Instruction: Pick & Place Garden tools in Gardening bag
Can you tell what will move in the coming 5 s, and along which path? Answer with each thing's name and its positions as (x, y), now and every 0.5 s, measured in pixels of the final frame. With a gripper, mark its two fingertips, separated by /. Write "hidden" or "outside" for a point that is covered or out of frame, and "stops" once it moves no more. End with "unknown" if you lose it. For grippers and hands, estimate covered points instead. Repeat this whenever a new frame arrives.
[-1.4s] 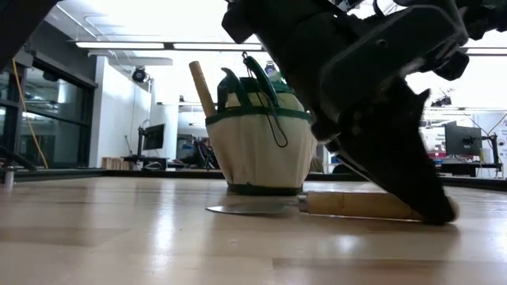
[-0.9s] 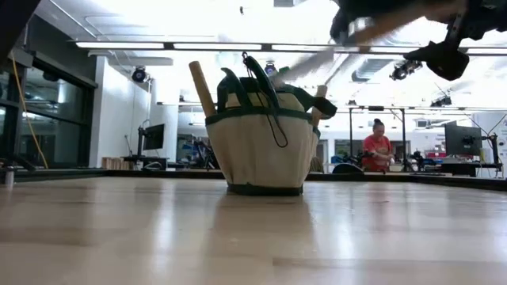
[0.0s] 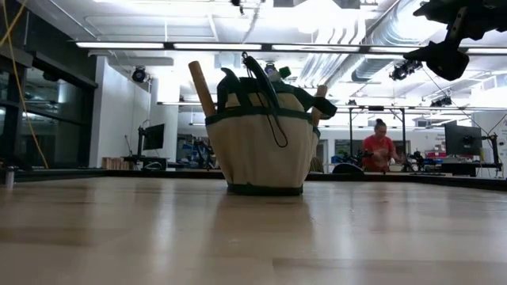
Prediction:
wooden-handled garden trowel: hidden (195, 25) (194, 47) (203, 65) (213, 72) (224, 80) (230, 90) (222, 111) (220, 109) stops
robot's left gripper: outside outside (188, 5)/(187, 1) (215, 27)/(214, 24) (236, 33)/(235, 30) (246, 41)/(245, 38) (250, 60)/(249, 53) (250, 61)/(249, 52) (241, 29)/(238, 18) (198, 69)/(198, 69) (208, 114)/(208, 114)

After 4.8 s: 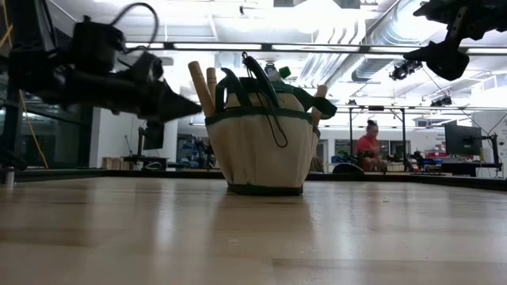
robot's left gripper: (202, 107)/(202, 107) (209, 121)/(209, 121) (210, 118)/(210, 118) (193, 56)/(193, 56) (162, 46)/(162, 46) (148, 62)/(148, 62) (131, 73)/(131, 73) stops

